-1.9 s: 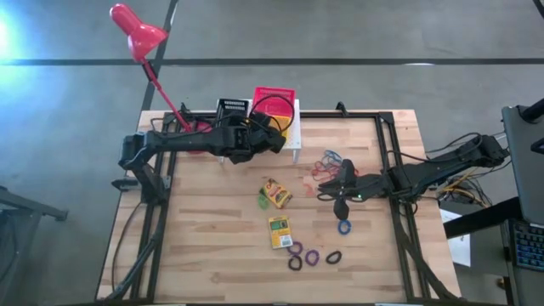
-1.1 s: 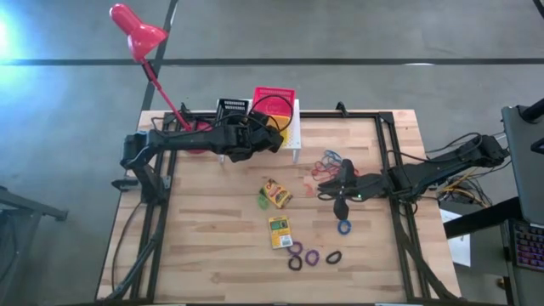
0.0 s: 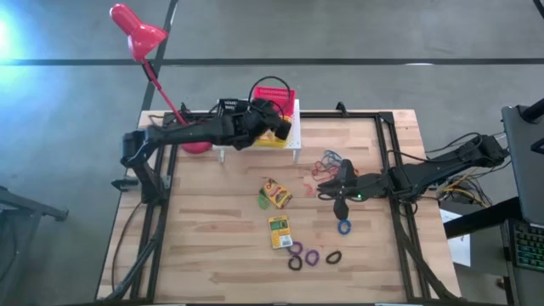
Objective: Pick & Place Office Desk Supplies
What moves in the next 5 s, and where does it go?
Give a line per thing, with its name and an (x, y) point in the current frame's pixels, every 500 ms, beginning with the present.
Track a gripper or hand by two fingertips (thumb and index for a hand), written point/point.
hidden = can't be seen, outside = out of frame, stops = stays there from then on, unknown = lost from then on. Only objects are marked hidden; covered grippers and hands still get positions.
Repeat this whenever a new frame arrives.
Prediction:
grey-blue rubber band: (331, 161) (331, 161) (330, 160) (328, 160) hidden (317, 172) (313, 210) (315, 213) stops
grey-blue rubber band: (333, 156) (333, 156) hidden hidden hidden (318, 170) (316, 208) (317, 212) hidden hidden hidden
robot's left gripper: (266, 107)/(276, 112) (264, 127)/(271, 136) (259, 174)/(264, 184) (253, 177)/(258, 186) (253, 176)/(258, 185) (253, 176)/(258, 185) (254, 176)/(259, 185) (255, 176)/(260, 184) (255, 176)/(261, 184) (256, 176)/(261, 184) (252, 180)/(257, 189)
robot's right gripper: (318, 189)/(318, 187) (318, 191)/(319, 189) (331, 163)/(335, 159) (329, 161)/(331, 158) (338, 156)/(338, 156) (317, 178)/(317, 177) (314, 209)/(314, 208) (321, 211)/(321, 204) (322, 215)/(322, 211) (313, 202)/(313, 202) (281, 129)/(281, 129)

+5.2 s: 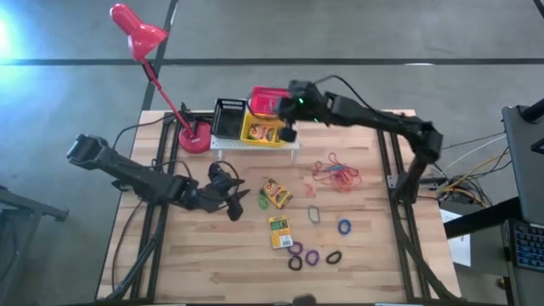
robot's left gripper: (244, 181)/(249, 190) (231, 178)/(237, 185) (233, 180)/(239, 187) (233, 183)/(238, 190) (250, 201)/(253, 209) (255, 192)/(259, 197) (255, 191)/(259, 196) (264, 195)/(266, 202) (271, 189)/(275, 202) (273, 195)/(277, 207) (276, 193)/(280, 205)
robot's right gripper: (274, 109)/(274, 109) (275, 105)/(276, 100) (284, 132)/(285, 124) (295, 191)/(294, 185) (295, 210)/(295, 202) (291, 209)/(288, 200) (284, 201)/(283, 197) (289, 195)/(289, 195) (291, 193)/(291, 193) (295, 195)/(295, 195) (288, 193)/(288, 193)

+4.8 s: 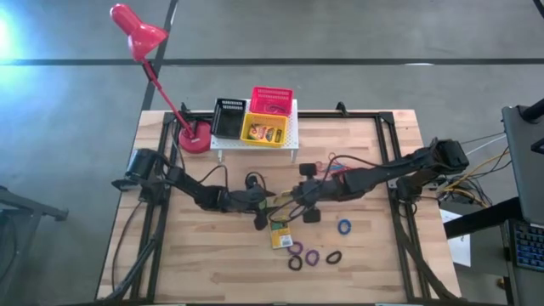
yellow crayon box: (280, 200) (278, 196) (277, 195) (283, 196) (288, 198) (279, 170) (263, 136) (258, 126) (258, 126) (264, 131) (264, 131)
robot's left gripper: (276, 195)/(279, 207) (276, 195)/(279, 201) (272, 199)/(272, 200) (274, 200)/(274, 202) (274, 200)/(276, 207) (255, 192)/(256, 201) (247, 190)/(248, 199) stops
robot's right gripper: (291, 193)/(291, 193) (287, 192)/(287, 192) (287, 197)/(287, 190) (289, 201)/(288, 193) (294, 201)/(294, 200) (288, 171)/(288, 170) (271, 130)/(271, 129) (265, 121)/(265, 120) (267, 123)/(265, 120) (280, 117)/(274, 109) (281, 156)/(279, 149)

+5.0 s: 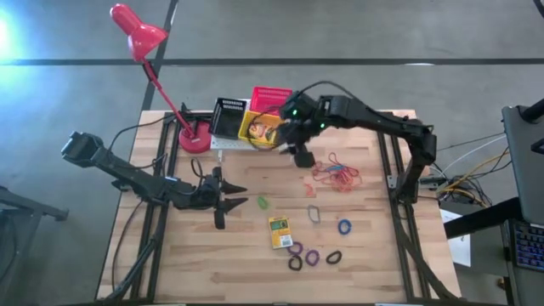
robot's left gripper: (247, 190)/(248, 199) (247, 190)/(248, 199) (247, 189)/(248, 198) (247, 195)/(248, 204) (251, 195)/(253, 203) (262, 203)/(264, 214) (263, 203)/(264, 210) (265, 207)/(266, 212) (264, 212)/(264, 213) (253, 169)/(253, 170) (233, 111)/(234, 112)
robot's right gripper: (281, 156)/(279, 149) (272, 151)/(272, 148) (286, 135)/(286, 134) (293, 179)/(293, 177) (284, 199)/(284, 198) stops

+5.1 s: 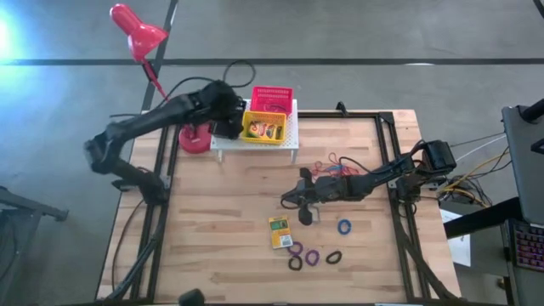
human hand: outside outside outside outside outside outside outside (331, 292)/(342, 282) (315, 279)/(327, 268) (311, 272)/(323, 261) (315, 264)/(327, 255)
robot's left gripper: (232, 110)/(233, 111) (228, 106)/(230, 111) (233, 107)/(238, 114) (258, 164)/(259, 171) (257, 186)/(259, 192) stops
robot's right gripper: (281, 198)/(281, 197) (282, 201)/(282, 199) (282, 201)/(282, 200) (306, 196)/(306, 195) (280, 162)/(281, 161) (282, 142)/(283, 140) (286, 137)/(286, 136) (298, 71)/(299, 71) (285, 78)/(285, 78) (282, 80)/(282, 80) (291, 77)/(291, 77)

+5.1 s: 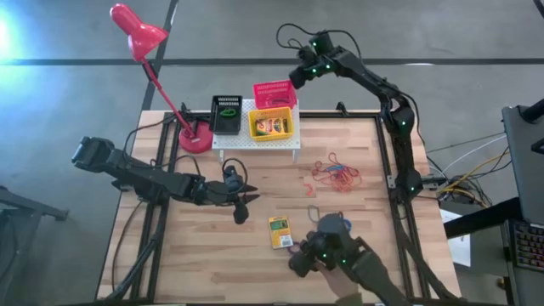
pink basket: (275, 95) (268, 98) (265, 98) (263, 99) (261, 100) (261, 100) (261, 100) (262, 102) stops
grey-blue rubber band: (279, 101) (272, 105) (269, 105) (267, 106) (265, 107) (265, 107) (265, 107) (265, 107) hidden hidden hidden
human hand: (315, 263)/(328, 253) (315, 273)/(328, 262) (312, 268)/(325, 258) (316, 271)/(328, 261) (320, 274)/(332, 263) outside outside outside outside outside outside
robot's right gripper: (289, 79)/(289, 79) (286, 88)/(286, 88) (284, 81)/(284, 80) (275, 89)/(275, 88) (288, 81)/(288, 81) (283, 97)/(283, 97) (267, 110)/(267, 102) (267, 118)/(267, 113) (272, 120)/(272, 119) (271, 120)/(271, 119) (269, 121)/(269, 115)

